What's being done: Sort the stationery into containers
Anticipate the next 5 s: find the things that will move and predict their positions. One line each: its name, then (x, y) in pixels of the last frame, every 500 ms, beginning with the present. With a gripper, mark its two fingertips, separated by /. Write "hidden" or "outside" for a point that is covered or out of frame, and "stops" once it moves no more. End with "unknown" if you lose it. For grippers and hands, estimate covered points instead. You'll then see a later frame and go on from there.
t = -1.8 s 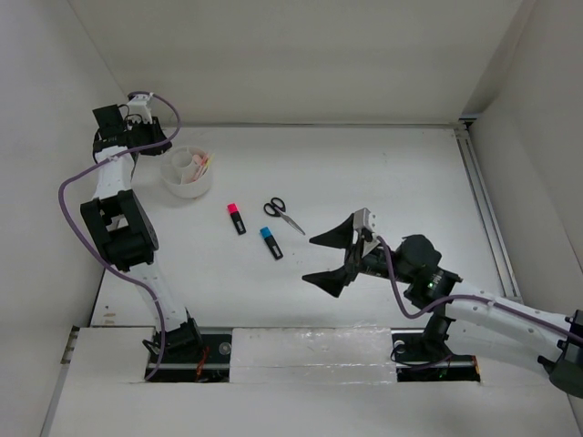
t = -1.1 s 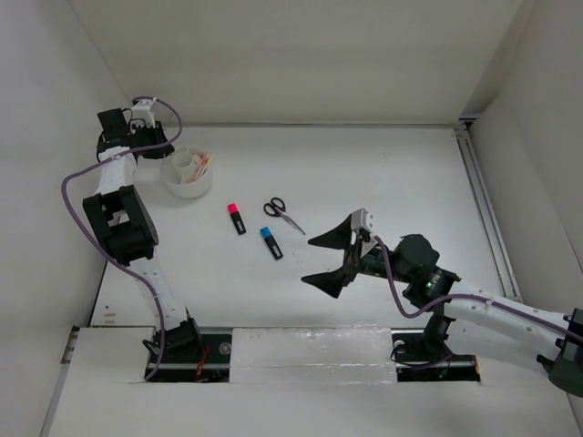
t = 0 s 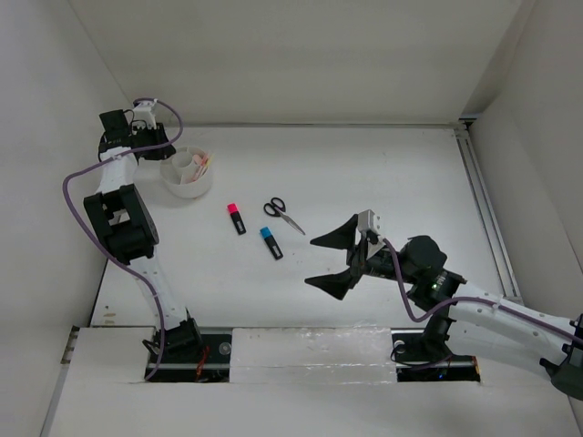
blue-capped highlighter: (271, 243) (271, 243) (271, 243) (271, 243) (272, 241) (265, 242) (228, 223) (220, 226) (186, 189) (158, 170) (155, 168)
robot's left gripper: (170, 150)/(175, 150) (157, 128)/(167, 128) (147, 151)/(174, 134) (181, 179)/(200, 168) (178, 194)/(196, 175) (195, 211)/(212, 194) (207, 214)/(220, 200) (213, 208)/(215, 206) (186, 177)/(188, 175) (132, 150)/(135, 147) (138, 154)/(141, 151)
robot's right gripper: (304, 279)/(309, 242) (295, 269)/(305, 237) (268, 237)/(294, 222) (267, 247)/(290, 236) (270, 245)/(277, 242) (265, 245)/(272, 241) (224, 226)/(231, 222) (215, 228)/(223, 224) (222, 225)/(249, 211) (259, 234)/(287, 221) (263, 241)/(289, 227)

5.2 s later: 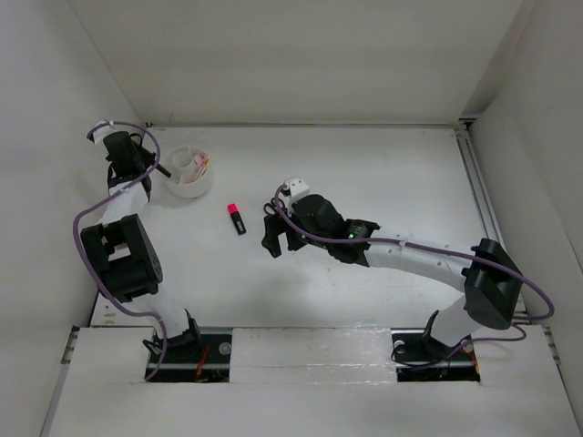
blue-capped highlighter: (158, 167) (162, 169) (167, 172) (169, 173) (169, 173) (169, 173) (169, 173) hidden hidden hidden hidden
pink-capped highlighter: (237, 218) (237, 218) (237, 218) hidden hidden (240, 206) (232, 204) (199, 164) hidden hidden hidden
robot's left gripper: (141, 153)/(144, 151) (150, 164)/(159, 153) (127, 143)/(148, 117) (118, 186)/(134, 154) (172, 198)/(191, 175) (220, 217)/(239, 200) (233, 203)/(235, 201) (204, 171)/(206, 168) (157, 141)/(161, 139) (143, 141)/(147, 139) (150, 154)/(153, 151)
robot's right gripper: (263, 241)/(289, 227) (261, 242)/(287, 227) (233, 227)/(259, 213) (230, 228)/(248, 218) (260, 238)/(266, 234) (241, 214)/(248, 211) (233, 215)/(240, 211) (237, 229)/(263, 216) (261, 242)/(287, 227) (263, 249)/(287, 233) (261, 250)/(286, 233)

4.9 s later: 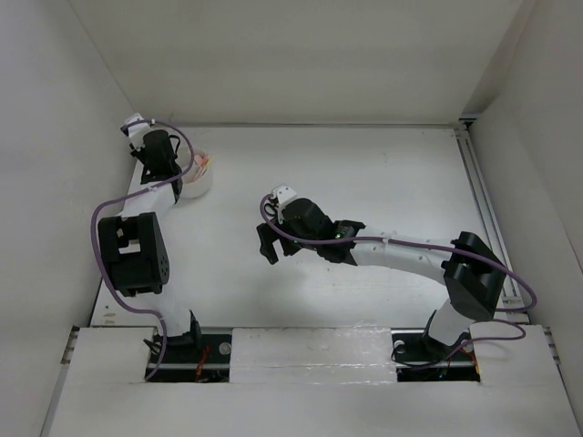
black-handled scissors: (282, 214) (282, 214) (282, 214) (282, 214) (282, 214) (282, 215) (280, 214) (262, 209) (247, 210) (240, 212) (235, 211)
robot's left gripper: (149, 154)/(153, 151) (152, 161)/(161, 154) (141, 154)/(169, 134) (114, 142)/(146, 114) (157, 189)/(188, 170) (164, 186)/(195, 170) (173, 188)/(203, 173) (219, 205)/(238, 194) (228, 198)/(242, 193) (233, 199)/(240, 197) (238, 197)/(239, 197)
robot's right gripper: (261, 250)/(286, 233) (261, 250)/(285, 233) (259, 246)/(284, 230) (270, 210)/(293, 199) (285, 201)/(295, 196) (281, 201)/(289, 197) (285, 204)/(285, 204) (268, 189)/(268, 189) (258, 188)/(258, 188) (249, 190)/(249, 190) (241, 194)/(242, 194)

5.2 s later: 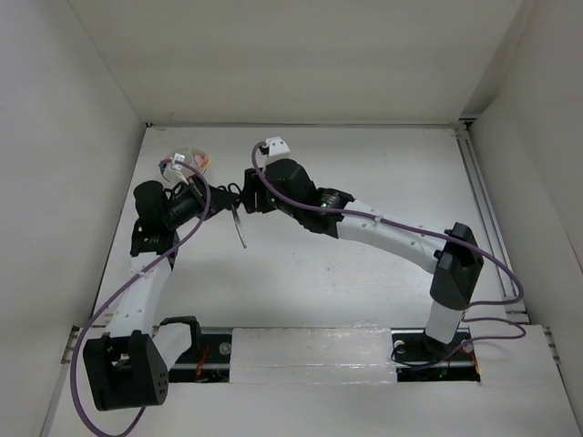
black-handled scissors: (233, 210) (198, 171) (170, 141) (172, 143) (177, 150) hidden hidden (180, 154) stops
robot's left gripper: (237, 195)/(238, 194) (193, 134)/(196, 133) (155, 117)/(158, 116) (154, 116)/(156, 115) (165, 137)/(168, 136) (174, 138)/(176, 137) (167, 140)/(188, 132) (133, 98)/(168, 84) (124, 145)/(159, 123) (163, 216)/(193, 199) (159, 214)/(190, 198)
robot's right gripper: (238, 197)/(256, 192) (273, 191)/(304, 182) (294, 230)/(321, 218) (286, 239)/(312, 226) (283, 243)/(308, 229) (282, 244)/(307, 230) (281, 243)/(306, 230) (280, 244)/(305, 230) (315, 200)/(349, 189) (383, 196)/(422, 191) (406, 207)/(444, 206)

